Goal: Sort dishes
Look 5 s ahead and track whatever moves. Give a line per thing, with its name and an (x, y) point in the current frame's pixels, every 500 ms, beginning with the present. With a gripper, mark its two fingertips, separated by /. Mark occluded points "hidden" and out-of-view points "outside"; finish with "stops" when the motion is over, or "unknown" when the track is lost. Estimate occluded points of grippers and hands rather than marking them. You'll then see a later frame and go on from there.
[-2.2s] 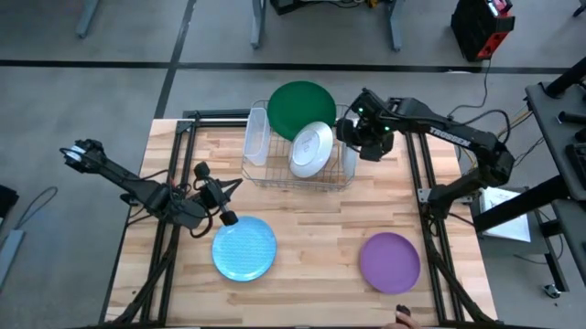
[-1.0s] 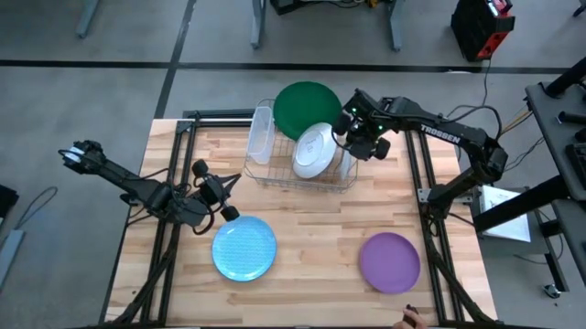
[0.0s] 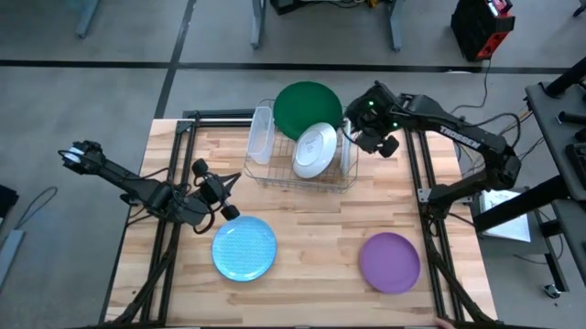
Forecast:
blue plate: (244, 249) (244, 249) (244, 249) (244, 249) (250, 254) (255, 256) (259, 254) (262, 251) (262, 249) (268, 247) (289, 211)
left gripper: (240, 174)/(241, 175) (246, 189)/(247, 191) (233, 220)/(233, 223) (225, 234)/(224, 238) (231, 239)/(230, 242) (240, 239)/(239, 243) (248, 237)/(247, 241) (254, 234)/(253, 237) (258, 232)/(258, 234) (257, 230)/(257, 233) (251, 208)/(251, 210)
right gripper: (348, 126)/(354, 133) (352, 107)/(352, 117) (333, 148)/(331, 159) (320, 203)/(313, 214) (301, 224)/(296, 235) (293, 234)/(288, 245) (289, 241)/(286, 252) (283, 241)/(281, 248) (277, 235)/(277, 239) (279, 230)/(279, 233) (299, 199)/(299, 202)

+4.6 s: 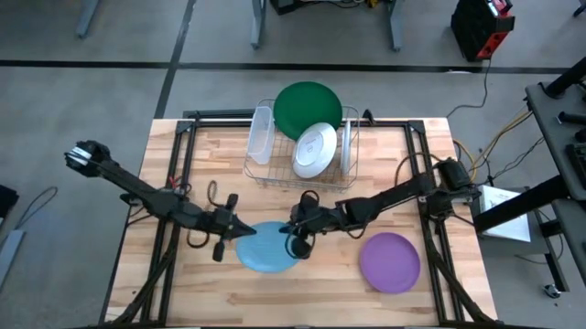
blue plate: (269, 247) (294, 202) (321, 162) (350, 127) (368, 114) (367, 116) (366, 118) (363, 127) (365, 127) (358, 135) (339, 143)
left gripper: (256, 230)/(256, 233) (250, 202)/(250, 204) (260, 176)/(261, 179) (293, 151)/(298, 159) (313, 143)/(320, 153) (322, 154)/(328, 163) (324, 159)/(329, 165) (323, 159)/(327, 165) (321, 162)/(324, 169) (312, 152)/(315, 161) (296, 146)/(299, 158)
right gripper: (279, 228)/(279, 232) (304, 192)/(304, 195) (328, 159)/(328, 162) (349, 132)/(348, 135) (366, 119)/(364, 122) (367, 121)/(365, 123) (366, 122)/(364, 124) (363, 131)/(361, 134) (363, 133)/(361, 136) (359, 141)/(358, 144) (344, 147)/(343, 150)

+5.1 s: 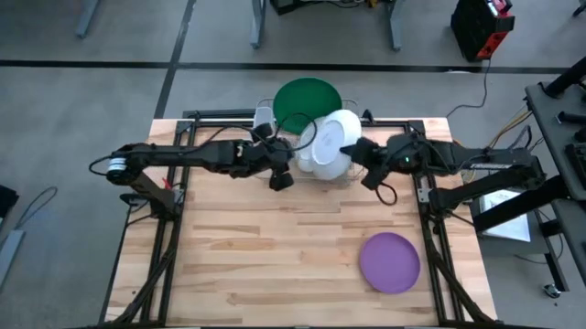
blue plate: (335, 144) (312, 142) (300, 139) (298, 137) (295, 139) (292, 141) (290, 142) (287, 142) (284, 141) stops
left gripper: (292, 145)/(296, 157) (267, 137)/(272, 149) (254, 135)/(260, 146) (253, 135)/(258, 147) (253, 136)/(258, 148) (253, 137)/(258, 149) (253, 139)/(258, 151) (258, 148)/(262, 160) (265, 158)/(268, 171) (271, 168)/(273, 182) (275, 180)/(275, 194)
right gripper: (341, 148)/(340, 151) (316, 143)/(316, 146) (302, 142)/(301, 145) (295, 143)/(296, 146) (291, 145)/(292, 149) (288, 146)/(289, 151) (285, 146)/(289, 152) (301, 148)/(304, 156) (322, 151)/(322, 160) (343, 153)/(341, 165) (351, 189)/(352, 200)

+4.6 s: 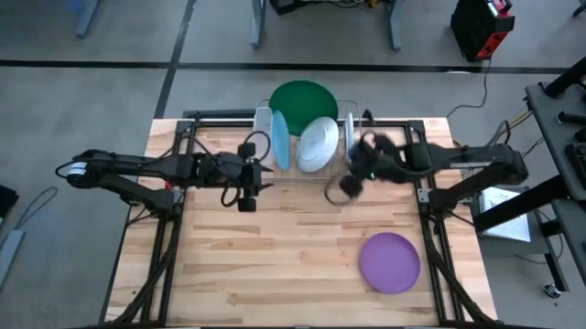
purple plate: (389, 262) (389, 262) (389, 262) (389, 264) (370, 255) (353, 215) (370, 150) (333, 129) (301, 130) (293, 138) (290, 140)
left gripper: (273, 170)/(274, 185) (276, 182)/(276, 197) (279, 195)/(278, 209) (282, 202)/(280, 216) (283, 200)/(282, 214) (282, 192)/(281, 206) (284, 175)/(283, 189) (287, 152)/(286, 167) (265, 137)/(265, 141) (253, 137)/(254, 138) (255, 137)/(257, 143)
right gripper: (347, 154)/(345, 165) (352, 197)/(354, 208) (358, 241)/(363, 251) (362, 271)/(367, 277) (352, 268)/(355, 271) (350, 238)/(348, 240) (365, 171)/(363, 173) (337, 153)/(336, 155) (304, 144)/(304, 147) (293, 145)/(293, 148) (293, 148)/(292, 153)

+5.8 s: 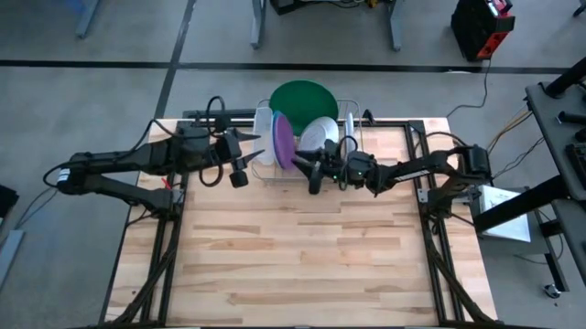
left gripper: (261, 136)/(266, 150) (267, 150)/(270, 164) (252, 185)/(250, 199) (229, 190)/(228, 201) (214, 172)/(215, 177) (183, 129)/(186, 130) (175, 114)/(177, 115) stops
right gripper: (295, 153)/(291, 161) (292, 168)/(291, 172) (324, 189)/(324, 192) (359, 201)/(359, 203) (363, 209)/(363, 212) stops

